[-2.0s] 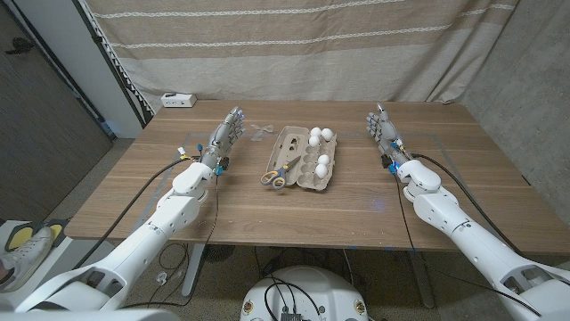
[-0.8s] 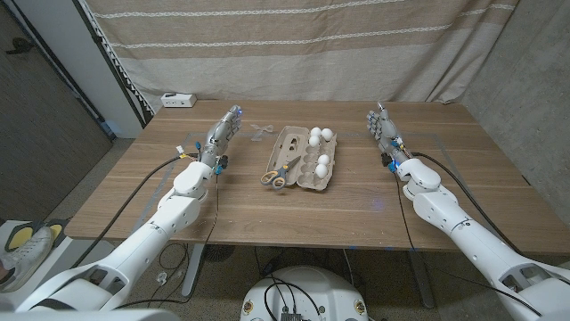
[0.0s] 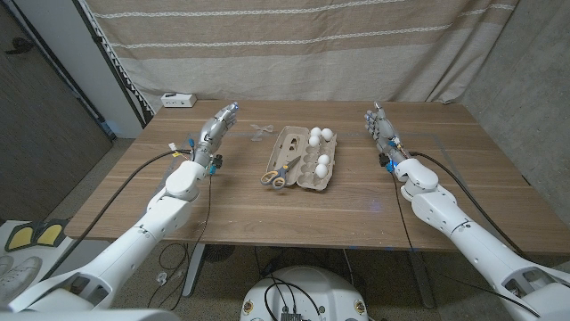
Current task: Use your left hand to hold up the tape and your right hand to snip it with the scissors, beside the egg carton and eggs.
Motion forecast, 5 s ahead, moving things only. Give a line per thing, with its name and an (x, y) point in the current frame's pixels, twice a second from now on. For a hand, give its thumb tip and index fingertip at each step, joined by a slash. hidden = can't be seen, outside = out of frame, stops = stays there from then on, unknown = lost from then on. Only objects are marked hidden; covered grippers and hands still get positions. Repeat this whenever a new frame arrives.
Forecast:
left robot hand: (235, 103)/(236, 106) (237, 101)/(235, 103) (243, 100)/(241, 99) (246, 101)/(245, 95) (254, 103)/(250, 94) (256, 102)/(253, 91) (259, 102)/(256, 89) (263, 101)/(259, 86) (268, 103)/(266, 87) (272, 105)/(272, 88) (276, 107)/(277, 88)

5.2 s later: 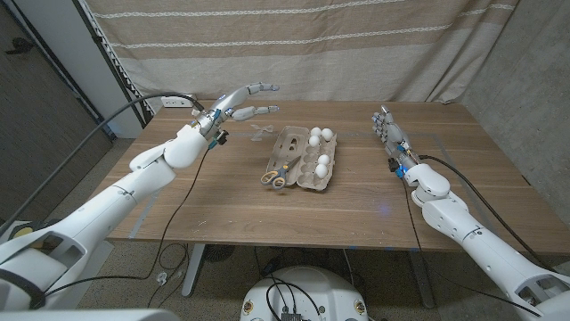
left robot hand: (278, 108)/(279, 87) (280, 110)/(282, 89) (282, 112)/(285, 91) (285, 115)/(289, 93) (289, 121)/(294, 98) (289, 127)/(296, 103) (289, 131)/(298, 108) (289, 134)/(301, 111) (289, 136)/(302, 115) (286, 138)/(301, 118) (284, 138)/(302, 122)

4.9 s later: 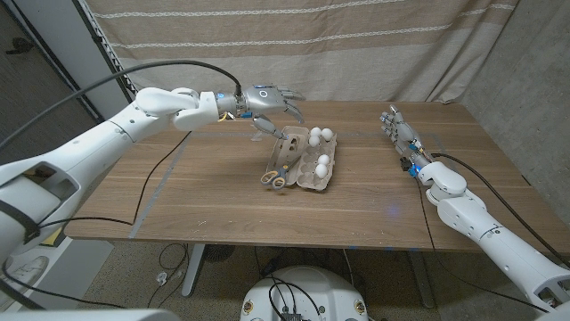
left robot hand: (284, 138)/(302, 121) (285, 140)/(303, 124) (285, 142)/(304, 129) (288, 145)/(305, 133) (291, 148)/(305, 137) (289, 148)/(304, 139) (288, 149)/(302, 141) (288, 150)/(301, 144) (288, 151)/(300, 146) stops

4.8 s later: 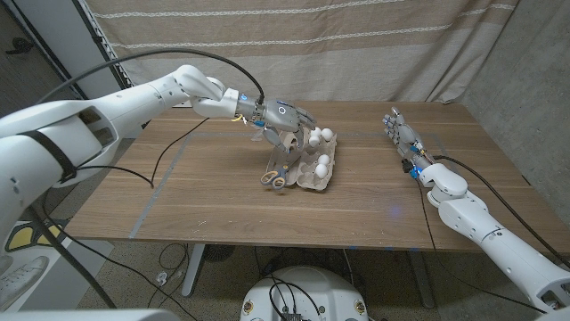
left robot hand: (288, 152)/(300, 149) (288, 153)/(301, 150) (288, 155)/(302, 152) (290, 157)/(304, 155) (290, 159)/(304, 158) (288, 161)/(303, 160) (288, 162)/(302, 163) (286, 164)/(302, 165) (285, 166)/(301, 167) stops

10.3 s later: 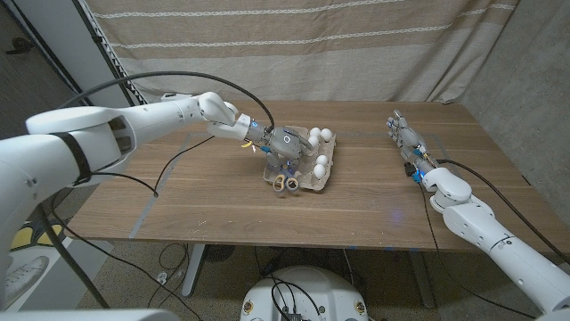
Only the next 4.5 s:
grey and yellow scissors: (286, 175) (289, 170) (293, 162) (293, 157) (293, 153) (295, 149) (297, 146) (300, 142) (302, 136) (304, 134)
left robot hand: (282, 167)/(290, 167) (285, 162)/(292, 162) (286, 159)/(294, 159) (285, 157)/(293, 156) (285, 152)/(294, 152) (287, 148)/(296, 147) (289, 145)/(299, 142) (290, 141)/(300, 138) (291, 136)/(301, 133) (295, 134)/(304, 130)
right robot hand: (395, 111)/(389, 119) (395, 111)/(389, 119) (395, 109)/(389, 118) (393, 108)/(388, 117) (391, 107)/(386, 115) (391, 106)/(386, 114) (391, 105)/(387, 112) (392, 103)/(387, 110) (394, 101)/(388, 107) (396, 99)/(390, 106)

